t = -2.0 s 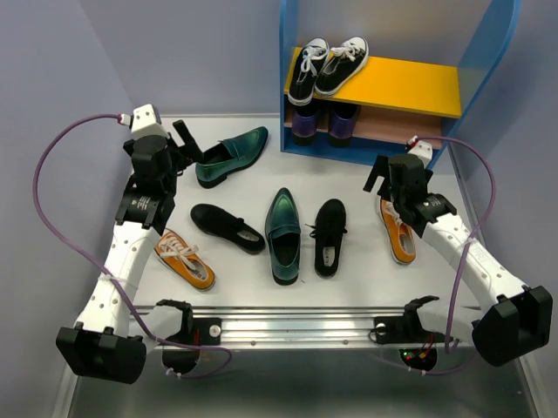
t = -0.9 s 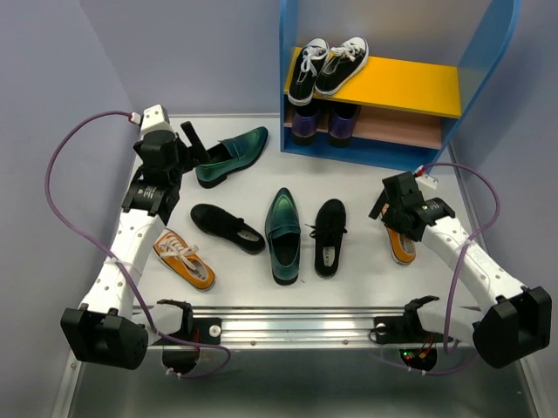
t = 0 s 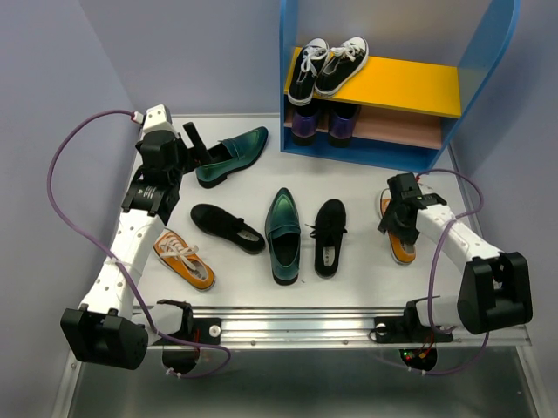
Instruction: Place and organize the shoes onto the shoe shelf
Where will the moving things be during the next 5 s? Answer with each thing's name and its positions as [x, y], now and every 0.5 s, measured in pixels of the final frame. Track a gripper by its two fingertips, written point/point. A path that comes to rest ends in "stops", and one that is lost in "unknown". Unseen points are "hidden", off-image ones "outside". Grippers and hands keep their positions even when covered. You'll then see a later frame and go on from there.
orange sneaker: [397, 226] [396, 227] [379, 225] [372, 225] [373, 220] [376, 209] [380, 188] [387, 157] [383, 160] [382, 158] [382, 142]
robot's right gripper: [385, 233]/[402, 241] [385, 235]/[385, 235] [363, 231]/[365, 231] [361, 228]/[369, 230] [362, 239]/[362, 239] [371, 220]/[371, 220] [374, 205]/[374, 205] [383, 162]/[383, 162] [380, 169]/[380, 169] [378, 169]/[378, 169] [375, 148]/[375, 148]

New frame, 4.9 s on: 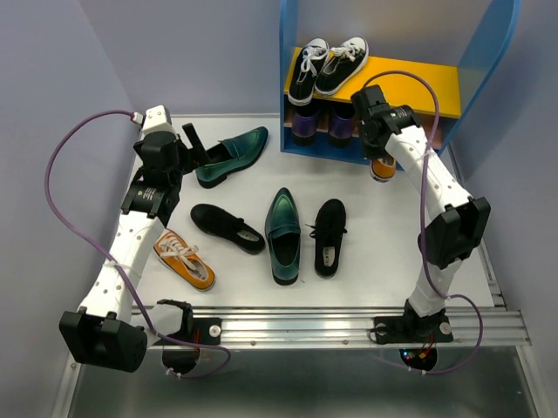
orange sneaker: [381, 145] [385, 131] [386, 122] stops
all-black canvas shoe: [330, 237] [330, 237] [330, 237] [330, 237] [330, 237] [330, 237] [330, 237] [330, 237] [330, 237] [325, 226] [324, 218]
robot's left gripper: [169, 157]/[200, 147] [165, 158]/[196, 147] [162, 160]/[194, 149] [160, 162]/[192, 151] [162, 162]/[194, 151] [165, 161]/[196, 151] [164, 163]/[195, 152] [163, 194]/[193, 181] stops
robot's right gripper: [376, 156]/[376, 156] [381, 138]/[381, 138] [382, 126]/[382, 126] [374, 123]/[384, 122] [375, 132]/[387, 133] [369, 159]/[384, 161] [342, 195]/[361, 196] [327, 224]/[347, 225] [329, 246]/[347, 247] [338, 256]/[338, 256] [340, 235]/[340, 235]

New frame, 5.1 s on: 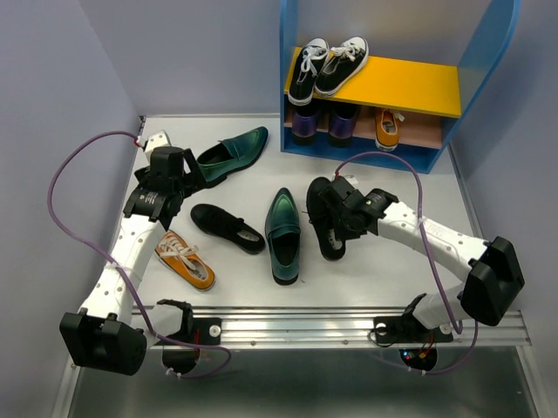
all-black canvas shoe: [325, 218] [332, 190] [336, 185] [355, 179] [368, 178] [364, 176] [353, 171] [346, 166] [340, 168] [338, 171] [337, 171]
robot's right gripper: [343, 236]/[343, 236] [346, 205]/[346, 205] [349, 201]/[349, 201] [369, 193]/[369, 193] [385, 195]/[385, 195] [377, 193]/[377, 193] [364, 186]/[364, 186] [358, 180]/[358, 180] [347, 175]/[357, 177] [347, 187]/[357, 189] [344, 190]/[344, 190]

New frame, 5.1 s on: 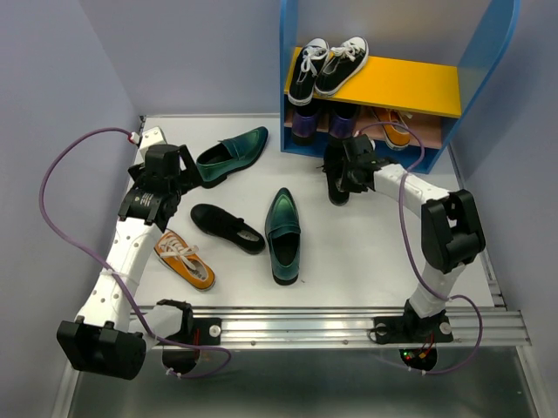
all-black canvas shoe: [337, 172] [316, 161] [308, 155] [310, 154] [310, 153] [314, 151] [307, 145] [302, 146] stops
robot's left gripper: [161, 187]/[191, 174] [160, 188]/[190, 175] [159, 188]/[189, 176] [153, 188]/[184, 176] [150, 190]/[182, 177] [150, 190]/[182, 177] [148, 192]/[180, 178] [148, 192]/[180, 179] [158, 190]/[189, 178] [158, 188]/[190, 176] [150, 176]/[182, 162]
robot's right gripper: [342, 189]/[342, 189] [331, 168]/[331, 168] [324, 160]/[324, 160] [327, 157]/[327, 157] [326, 154]/[326, 154] [328, 155]/[328, 155] [318, 149]/[318, 149] [310, 143]/[314, 149] [311, 142]/[317, 148] [287, 165]/[305, 169] [248, 224]/[264, 212]

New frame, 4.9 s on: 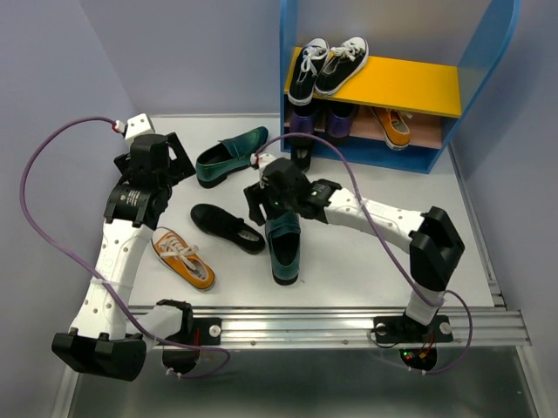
all-black canvas shoe: [228, 228] [228, 228] [245, 206] [276, 166] [301, 147] [313, 161] [325, 175] [333, 177] [336, 169] [333, 156] [330, 149]
robot's left gripper: [150, 176]/[182, 162] [151, 178]/[183, 164] [152, 179]/[184, 166] [155, 180]/[187, 167] [187, 204]/[216, 195] [216, 205]/[245, 199] [217, 203]/[245, 197] stops
robot's right gripper: [250, 216]/[267, 205] [250, 234]/[264, 222] [254, 233]/[254, 233] [278, 181]/[278, 181] [330, 204]/[330, 204] [345, 204]/[345, 204] [350, 195]/[350, 195] [362, 192]/[362, 193] [349, 180]/[349, 180] [342, 171]/[342, 171] [336, 161]/[336, 161]

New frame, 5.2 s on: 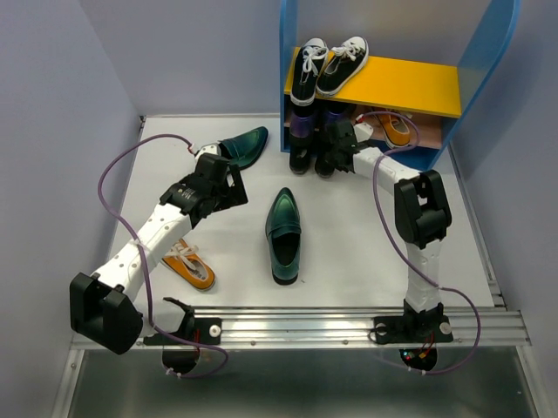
orange sneaker: [183, 259] [183, 259] [183, 259] [183, 259] [183, 259] [185, 258] [189, 254] [197, 238] [207, 244] stops
robot's left gripper: [213, 203]/[241, 196] [212, 202]/[241, 195] [212, 202]/[241, 195] [208, 203]/[237, 196] [190, 245]/[216, 230] [201, 267]/[219, 254] [217, 251]/[217, 251] [214, 225]/[214, 225] [230, 237]/[232, 237] [226, 240]/[236, 236] [237, 240]/[237, 240]
robot's right gripper: [336, 161]/[336, 161] [331, 152]/[342, 160] [334, 147]/[345, 155] [339, 158]/[356, 167] [346, 163]/[371, 173] [342, 169]/[368, 177] [344, 169]/[370, 178] [347, 171]/[373, 180] stops

